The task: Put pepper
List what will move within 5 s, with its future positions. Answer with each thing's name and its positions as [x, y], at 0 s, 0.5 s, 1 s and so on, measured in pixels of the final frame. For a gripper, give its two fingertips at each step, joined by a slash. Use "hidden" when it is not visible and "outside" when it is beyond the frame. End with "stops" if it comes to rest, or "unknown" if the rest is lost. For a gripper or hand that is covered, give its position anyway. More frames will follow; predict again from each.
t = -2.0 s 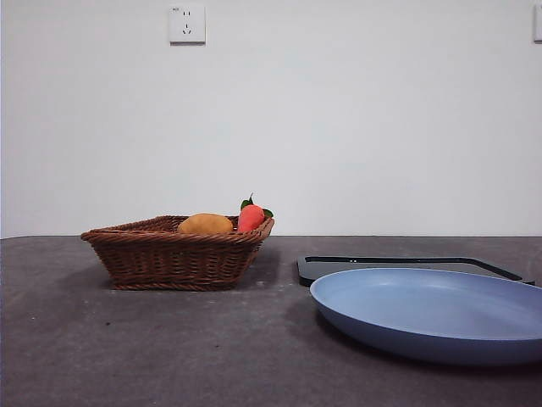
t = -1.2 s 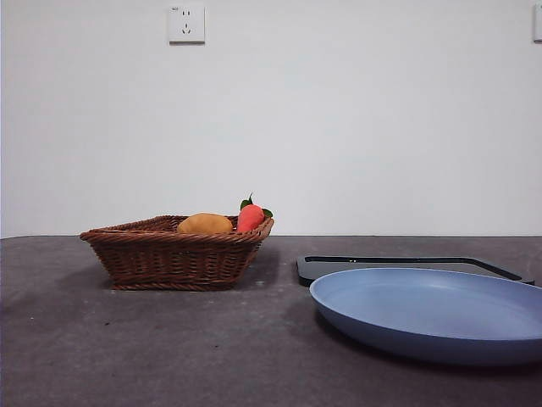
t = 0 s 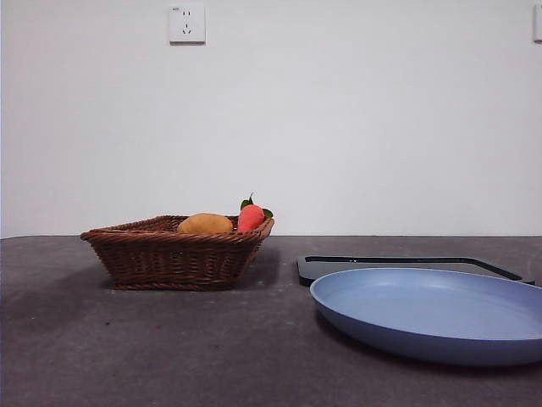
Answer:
blue plate: [447, 316] [447, 316] [447, 316] [447, 316] [445, 306] [436, 262] [441, 123] [452, 78] [452, 79] [452, 79] [446, 94]
left gripper: outside outside outside outside outside outside [97, 136]/[146, 114] [162, 215]/[207, 212] [161, 251]/[206, 247] [164, 255]/[192, 253] [171, 221]/[196, 221]
right gripper: outside outside [506, 208]/[540, 214] [505, 283]/[540, 292] [514, 292]/[540, 302] [519, 244]/[537, 252] [533, 111]/[540, 119] outside outside outside outside

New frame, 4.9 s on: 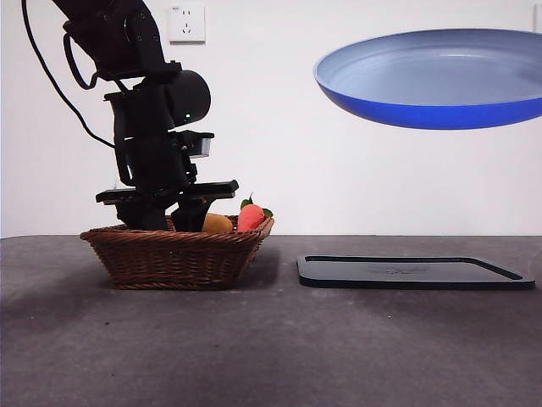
blue plate: [452, 79] [430, 131] [399, 181] [384, 201] [384, 201] [393, 208] [411, 232] [405, 252] [402, 259] stops
green pepper: hidden [215, 81] [308, 103] [373, 162] [378, 190] [385, 199] [406, 226] [401, 249] [399, 254] stops
left gripper: [165, 257]/[188, 255] [187, 131]/[217, 135] [286, 108]/[325, 108] [349, 170]/[390, 172] [348, 196]/[394, 201] [341, 120]/[379, 107] outside outside outside outside outside
right gripper: outside [509, 142]/[521, 146] [486, 179]/[495, 181] [471, 199]/[479, 203] [473, 198]/[481, 203] [481, 204]/[489, 208] [487, 230]/[494, 234] [474, 253]/[481, 256] [468, 247]/[485, 255] [487, 129]/[513, 139] outside

